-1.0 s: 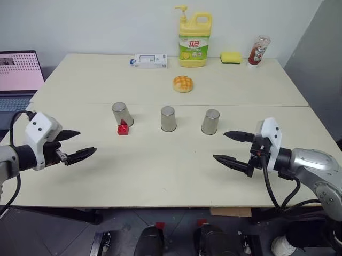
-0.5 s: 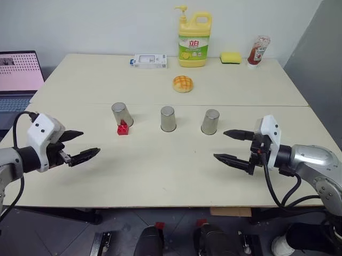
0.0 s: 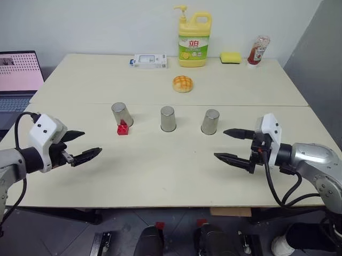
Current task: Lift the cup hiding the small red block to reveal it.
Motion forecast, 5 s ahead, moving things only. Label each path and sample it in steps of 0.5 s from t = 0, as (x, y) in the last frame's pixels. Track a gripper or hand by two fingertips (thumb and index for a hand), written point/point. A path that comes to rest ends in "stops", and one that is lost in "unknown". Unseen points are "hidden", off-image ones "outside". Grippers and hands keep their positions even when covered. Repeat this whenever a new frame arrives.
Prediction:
small red block: (123, 130) (123, 130) (123, 130) (123, 130) hidden hidden hidden hidden hidden (172, 127) (171, 127)
steel cup: (122, 115) (122, 115) (122, 115) (116, 107) (146, 109) (173, 123) (172, 122) (173, 122) (173, 120) (177, 120) (186, 124)
steel cup: (168, 119) (168, 119) (168, 119) (168, 119) (137, 124) (120, 120) stops
left gripper: (85, 133)/(102, 149) (87, 133)/(104, 149) (87, 134)/(104, 150) (88, 134)/(104, 150) (89, 132)/(105, 148) (94, 130)/(110, 147) (104, 127)/(119, 145) (111, 126)/(124, 145) (114, 126)/(127, 146) (117, 125)/(130, 145) (121, 124)/(133, 144)
right gripper: (223, 132)/(214, 154) (222, 132)/(214, 154) (222, 132)/(214, 154) (223, 132)/(214, 155) (223, 133)/(214, 155) (220, 131)/(210, 152) (202, 115)/(189, 134) (181, 107)/(168, 122) (175, 108)/(165, 121) (180, 105)/(169, 117) (190, 107)/(178, 120)
hand on the left: outside outside (162, 87)/(150, 84) (120, 109)/(111, 94) (151, 113)/(141, 99) (185, 122)/(172, 111) outside outside outside outside outside
hand on the right: outside outside outside (179, 76)/(163, 86) (140, 118)/(127, 129) (162, 111)/(151, 122) (316, 89)/(313, 98) outside outside outside outside

